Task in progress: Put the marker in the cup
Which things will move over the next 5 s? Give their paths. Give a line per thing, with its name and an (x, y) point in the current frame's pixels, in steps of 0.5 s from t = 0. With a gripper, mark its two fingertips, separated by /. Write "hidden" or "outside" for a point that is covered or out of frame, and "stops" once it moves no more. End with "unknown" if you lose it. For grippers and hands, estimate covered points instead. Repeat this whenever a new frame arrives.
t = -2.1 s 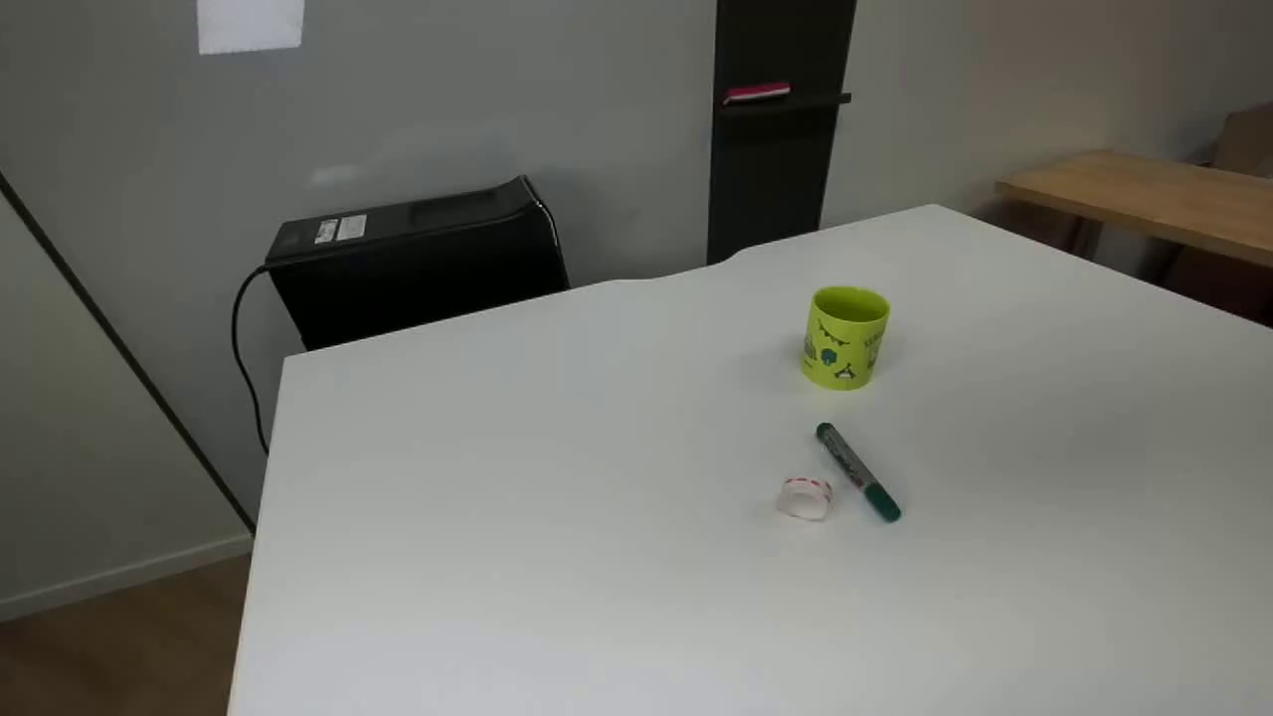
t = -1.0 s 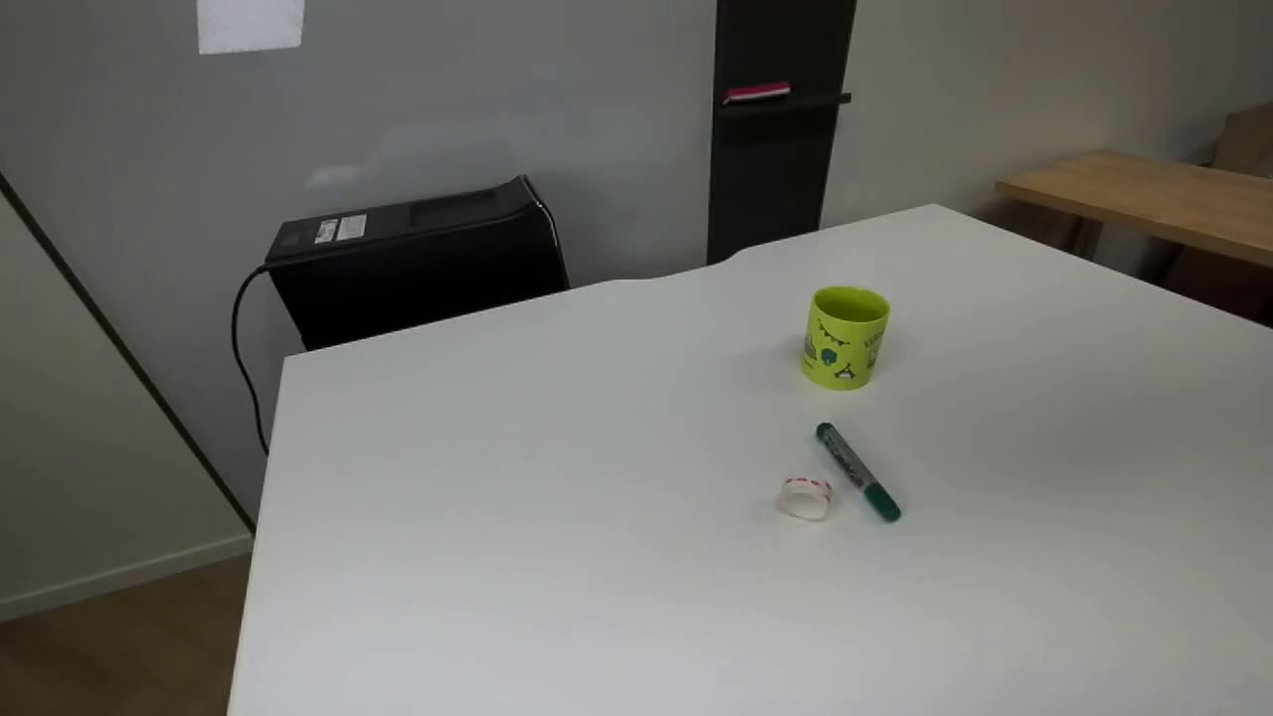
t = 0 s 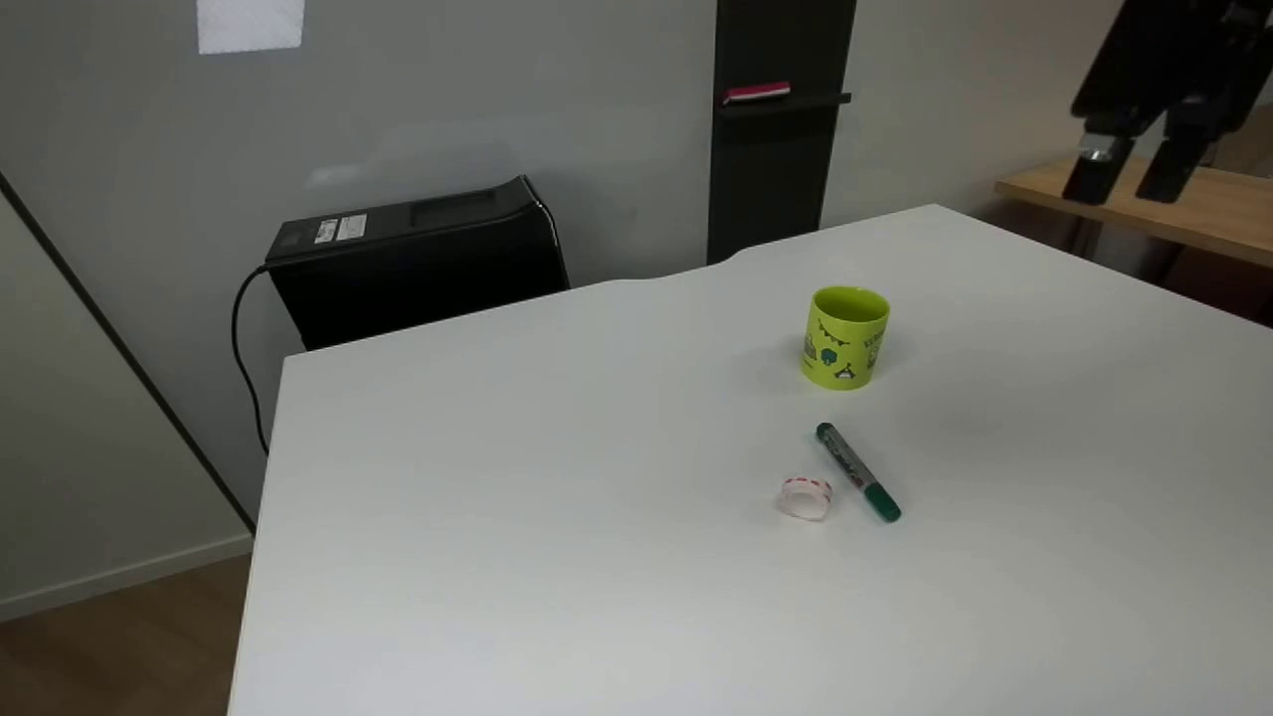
gripper: (1152, 196)/(1087, 198) (1078, 223)/(999, 232) (1049, 228)/(972, 240) (1048, 226)/(971, 238) (1033, 236)/(957, 249) (948, 307)/(875, 328) (930, 347)/(860, 367) (909, 392)/(841, 412) (879, 421)/(809, 443) (847, 429)/(774, 448) (858, 423)/(784, 441)

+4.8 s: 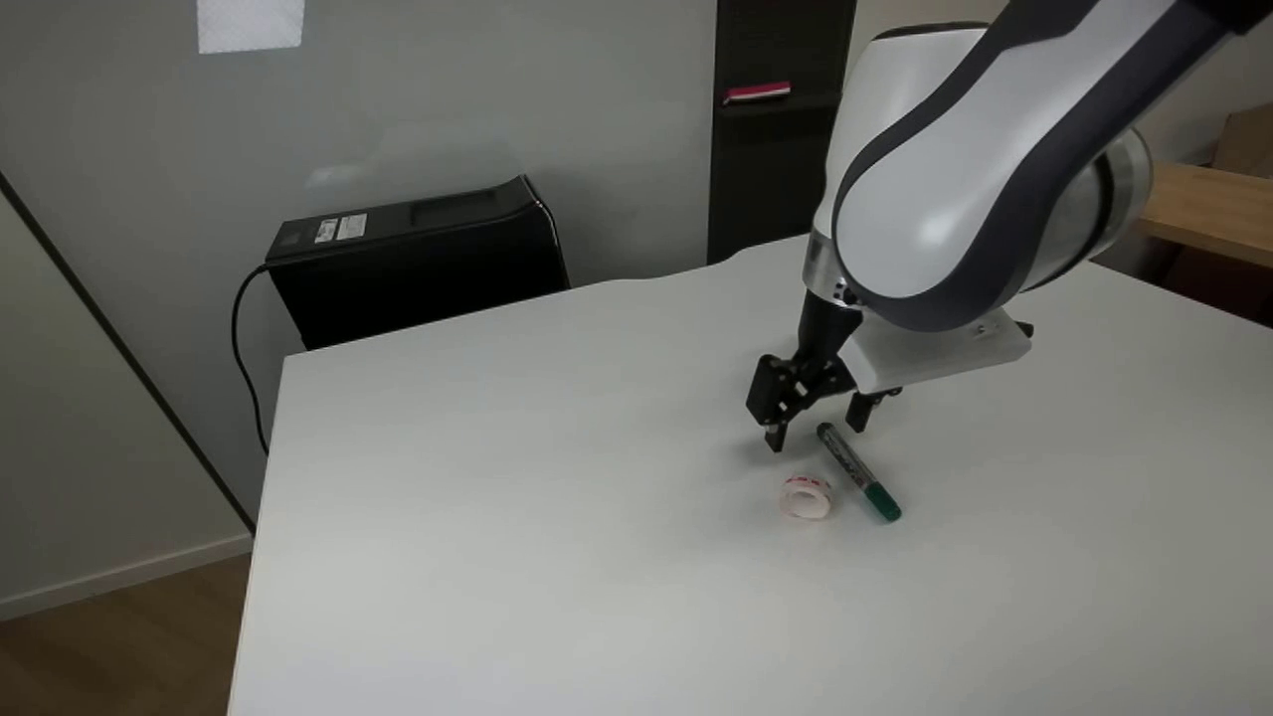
green-capped marker: (859, 471) (859, 471) (859, 471) (859, 472) (855, 471) (848, 437) (849, 392) (859, 338) (857, 295) (850, 259) (853, 253)
gripper: (851, 427)/(777, 445) (868, 422)/(794, 441) (875, 434)/(806, 454) (851, 446)/(818, 456) (837, 450)/(820, 455) (831, 424)/(814, 429) (827, 370)/(810, 375) (842, 317)/(824, 322) (842, 273)/(825, 277) (835, 238)/(818, 241) (848, 209)/(832, 211)

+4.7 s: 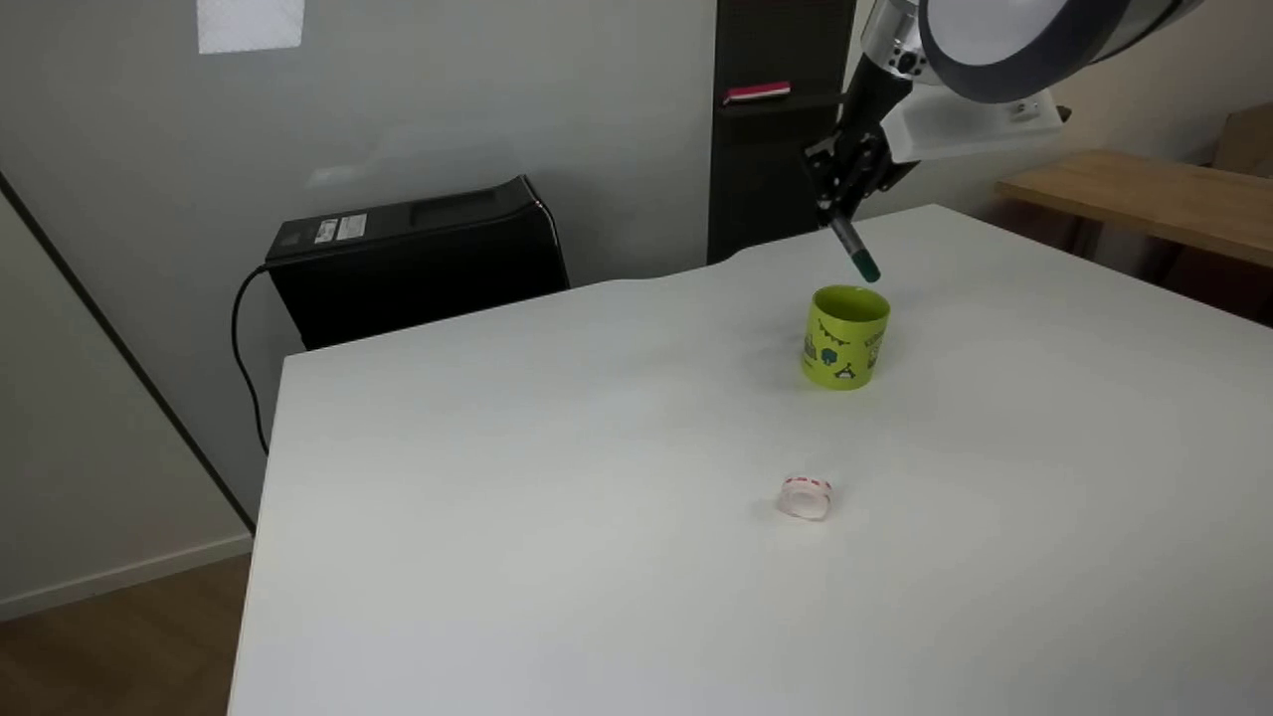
green-capped marker: (851, 241) (854, 265) (847, 281) (837, 287) (841, 286) (849, 281) (843, 279) (839, 280) (847, 274) (840, 291) (843, 309)
gripper: (838, 217)/(822, 220) (848, 227)/(832, 230) (836, 257)/(820, 261) (822, 259)/(806, 263) (831, 263)/(815, 266) (842, 261)/(826, 264) (835, 256)/(819, 258) (830, 259)/(814, 262) (841, 253)/(803, 259) (857, 245)/(790, 257) (847, 248)/(781, 260)

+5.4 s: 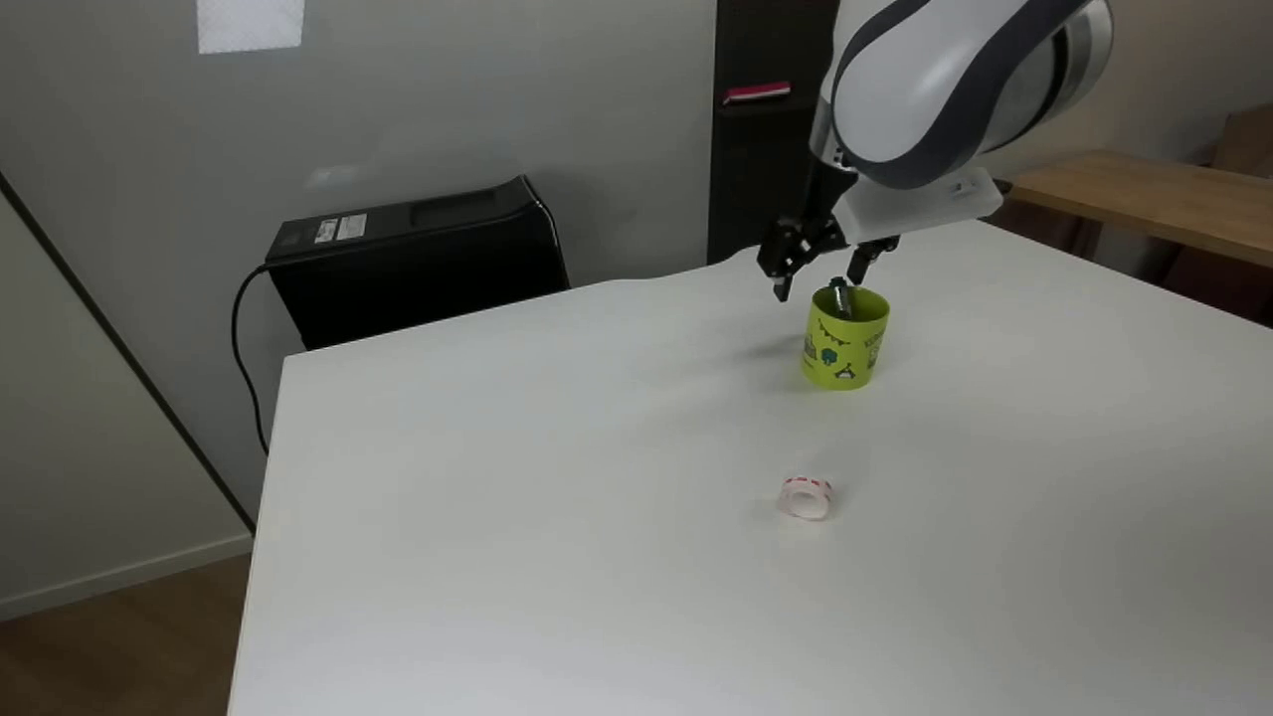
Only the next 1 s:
gripper: (850, 279)/(782, 295) (857, 282)/(787, 301) (875, 306)/(804, 331)

